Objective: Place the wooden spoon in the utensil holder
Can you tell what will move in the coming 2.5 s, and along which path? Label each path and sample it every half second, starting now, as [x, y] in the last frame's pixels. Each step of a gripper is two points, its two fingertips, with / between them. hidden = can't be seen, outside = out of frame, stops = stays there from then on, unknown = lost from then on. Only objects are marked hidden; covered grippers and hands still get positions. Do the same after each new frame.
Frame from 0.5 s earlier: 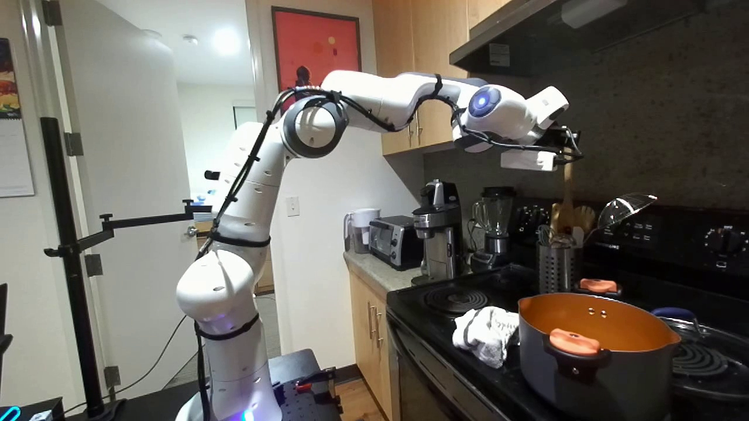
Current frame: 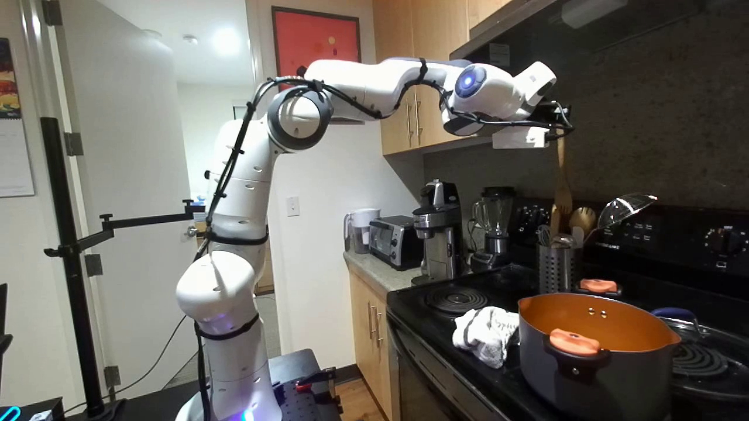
wooden spoon: [562, 174] [546, 186] [544, 209] [543, 223] [542, 238] [542, 243]
gripper: [566, 123]/[556, 124] [553, 138]/[543, 139] [550, 164]/[540, 164] [549, 178]/[539, 178] [550, 201]/[540, 200] [556, 204]/[531, 202]

